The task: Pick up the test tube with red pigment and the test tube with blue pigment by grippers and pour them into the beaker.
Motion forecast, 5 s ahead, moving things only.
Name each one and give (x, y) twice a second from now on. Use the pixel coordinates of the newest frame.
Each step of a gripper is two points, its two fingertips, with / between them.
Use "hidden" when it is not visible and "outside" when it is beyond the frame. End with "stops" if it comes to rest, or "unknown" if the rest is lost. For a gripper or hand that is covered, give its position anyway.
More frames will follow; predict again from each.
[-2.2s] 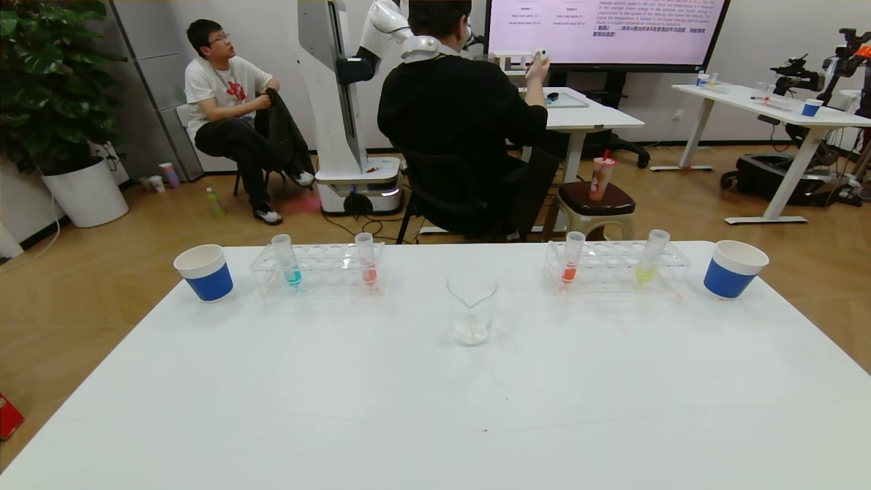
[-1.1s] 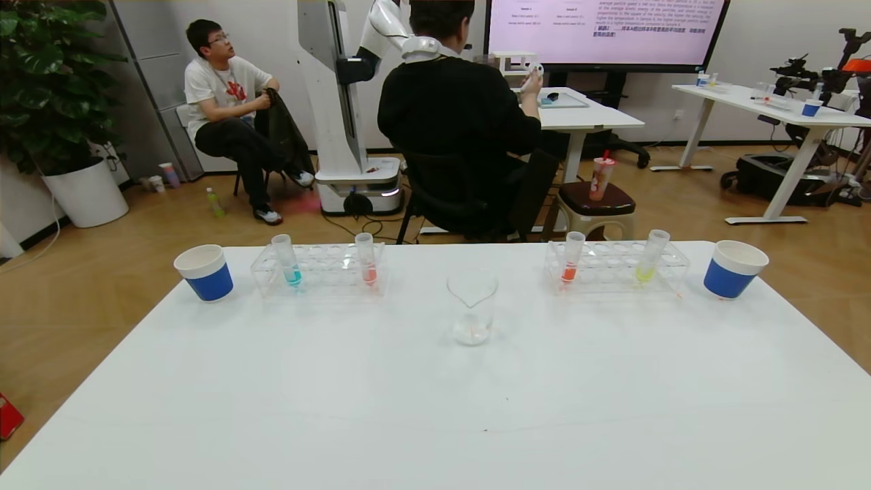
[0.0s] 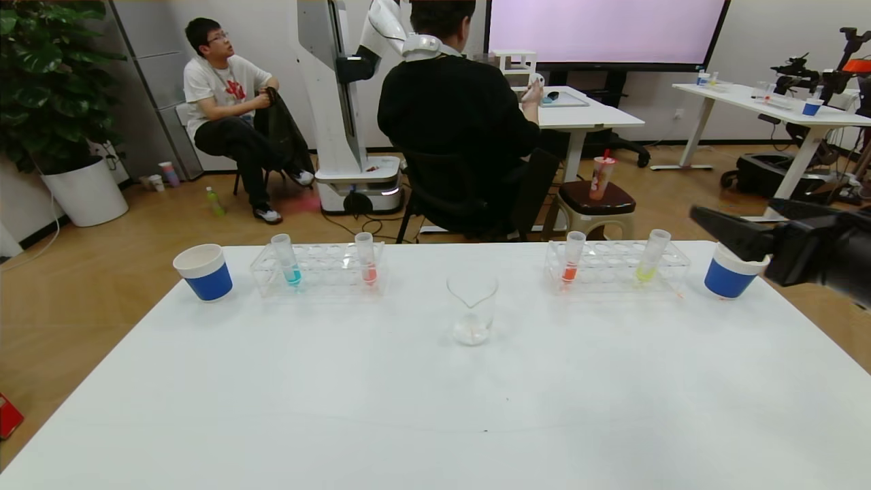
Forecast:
test tube with red pigment: (572, 260) (572, 260) (572, 260) (572, 260) (572, 259) (573, 257) (572, 231) (564, 208) (531, 212) (505, 224) (483, 232)
robot's right gripper: (701, 200)/(774, 197) (592, 207)/(655, 206) (562, 232)/(619, 233) (548, 229)/(600, 230) (549, 232)/(591, 234) (564, 230)/(578, 230) (571, 209)/(586, 208) (558, 178)/(572, 175) (515, 188)/(527, 178) (487, 218)/(497, 202) (463, 231)/(471, 213)

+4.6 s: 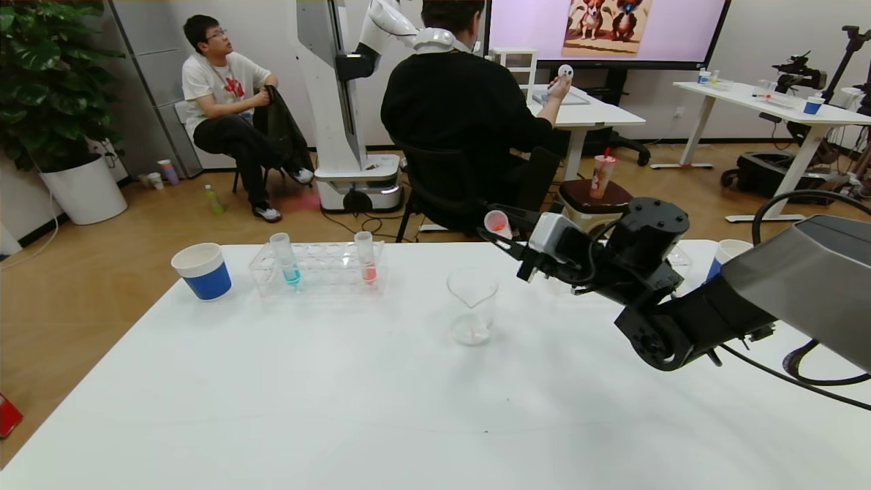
test tube with red pigment: (499, 226) (481, 232) (482, 227) (480, 229) (480, 227) (481, 225) (481, 221) (480, 213) (482, 206) (495, 181) (514, 184)
robot's right gripper: (481, 221)/(490, 204) (463, 231)/(470, 213) (465, 230)/(471, 213) (462, 233)/(467, 217) (467, 233)/(472, 218) (464, 234)/(468, 220) (463, 230)/(466, 219) (462, 228)/(465, 217) (465, 226)/(468, 216) (470, 183)/(478, 166) (500, 153)/(517, 145)

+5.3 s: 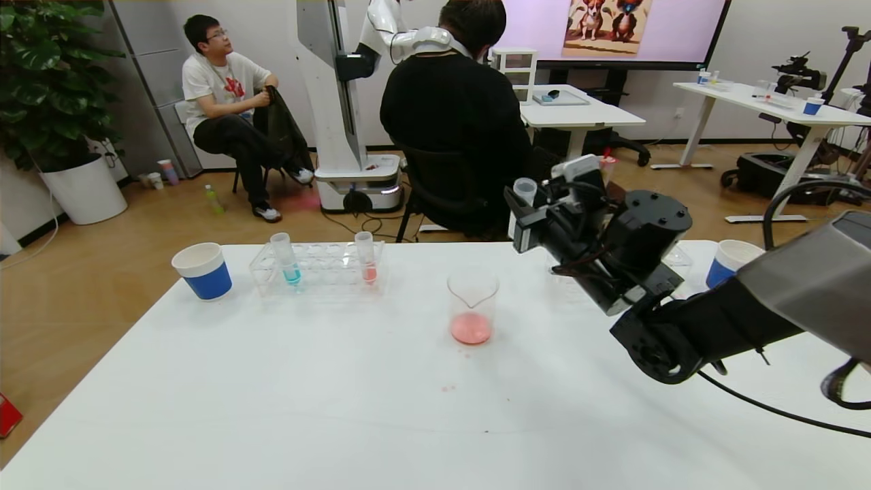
test tube with red pigment: (521, 208) (580, 204) (639, 199) (696, 196) (717, 215) (738, 234) (750, 249) (746, 255) (738, 262) (731, 267) (731, 267)
robot's right gripper: (511, 182)/(527, 177) (538, 201)/(554, 198) (579, 193)/(596, 191) (692, 161)/(709, 161) (761, 167)/(780, 168) (755, 197)/(773, 199) (747, 220)/(764, 222) (745, 226)/(762, 228) (726, 222)/(781, 228) (717, 214)/(777, 220) (661, 173)/(719, 173)

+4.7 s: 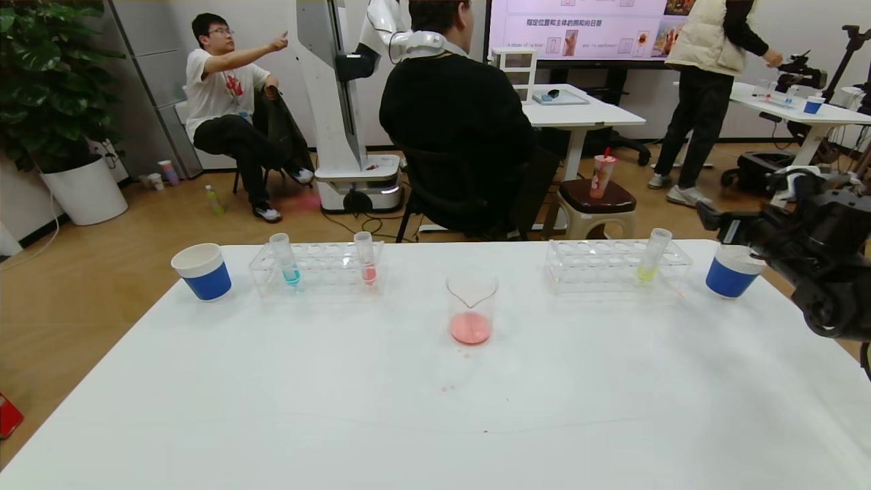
robot's right gripper: (704, 200)/(763, 204) (651, 162)/(710, 160) (762, 64)/(842, 66) outside outside outside outside outside stops

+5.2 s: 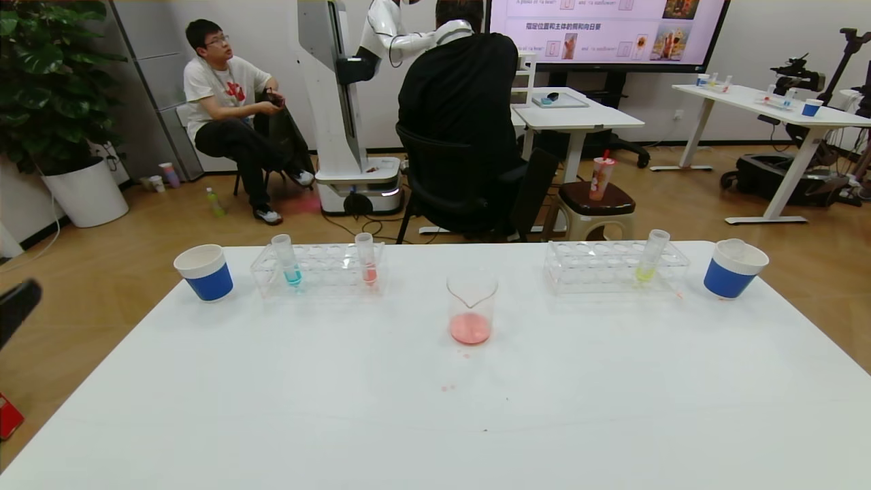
test tube with blue pigment: (287, 263) (287, 263) (287, 263) (287, 263) (287, 263) (287, 263) (287, 263) (286, 263) (283, 254) (279, 219) (339, 197)
robot's left gripper: outside/(49, 301) (146, 227)/(225, 233) (211, 229)/(274, 233) (237, 259)/(293, 262) (243, 248)/(297, 248) (250, 246)/(302, 246) (252, 241)/(301, 241) (271, 243)/(285, 243) (273, 238)/(287, 238) (269, 197)/(283, 197) (318, 163)/(333, 165)

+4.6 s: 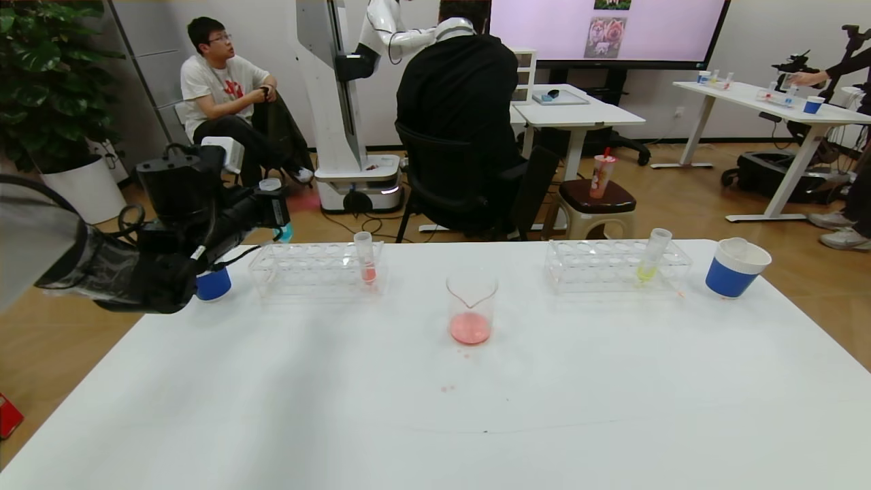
test tube with blue pigment: (278, 211) (354, 193) (424, 180) (449, 193) (468, 208) (466, 223) (465, 228) stops
robot's left gripper: (272, 189)/(286, 190) (335, 152)/(350, 155) (438, 154)/(452, 165) (481, 190)/(492, 206) (482, 190)/(490, 207) (485, 212)/(490, 229) (482, 220)/(486, 236) (484, 223)/(488, 239) (485, 228)/(488, 243) (486, 233)/(488, 247) (486, 236)/(488, 249)

